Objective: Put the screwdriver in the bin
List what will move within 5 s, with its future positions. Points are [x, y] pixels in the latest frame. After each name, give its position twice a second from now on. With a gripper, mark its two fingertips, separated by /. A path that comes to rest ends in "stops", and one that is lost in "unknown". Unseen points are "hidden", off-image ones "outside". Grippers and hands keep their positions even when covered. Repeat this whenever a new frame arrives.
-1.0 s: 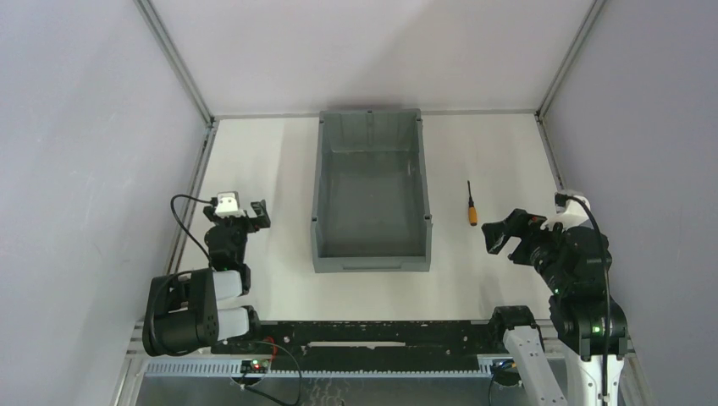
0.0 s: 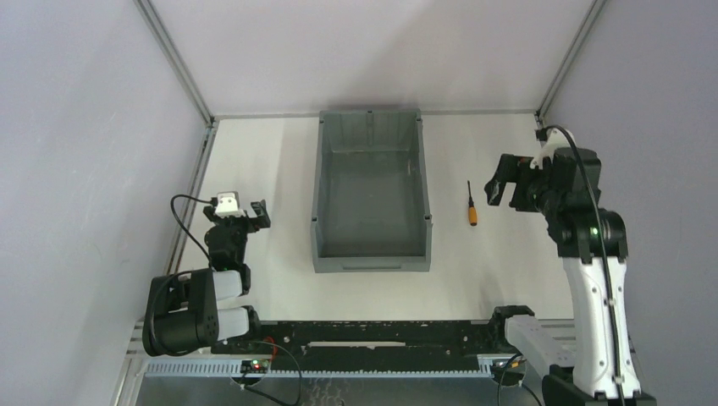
orange-handled screwdriver: [471, 205] [471, 205] [471, 205] [471, 205] [471, 205] [471, 206] [470, 205] [472, 197] [475, 178] [460, 163] [425, 130]
right gripper: [490, 202]/[515, 207] [479, 190]/[506, 194] [473, 196]/[502, 200] [463, 203]/[488, 205] [465, 207]/[481, 208] [467, 211]/[477, 211] [467, 209]/[475, 211] [467, 199]/[475, 203] [470, 180]/[478, 186] [454, 165]/[462, 172] [421, 134]/[430, 140]

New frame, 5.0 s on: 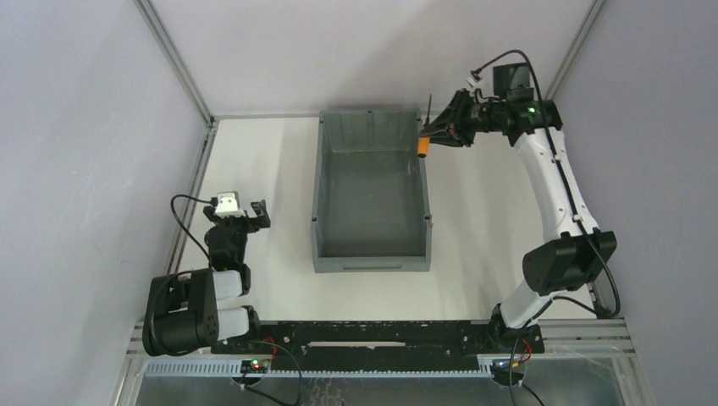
orange-handled screwdriver: [425, 130] [388, 150] [374, 179] [374, 197] stops
right gripper: [421, 133]/[430, 140] [383, 152]/[393, 157] [370, 182]/[380, 183] [369, 200]/[379, 200] [366, 206]/[377, 206] [361, 182]/[381, 183] [359, 156]/[387, 159] [417, 121]/[442, 124] [475, 143]/[498, 149] [491, 181]/[512, 189] [494, 212]/[514, 220]

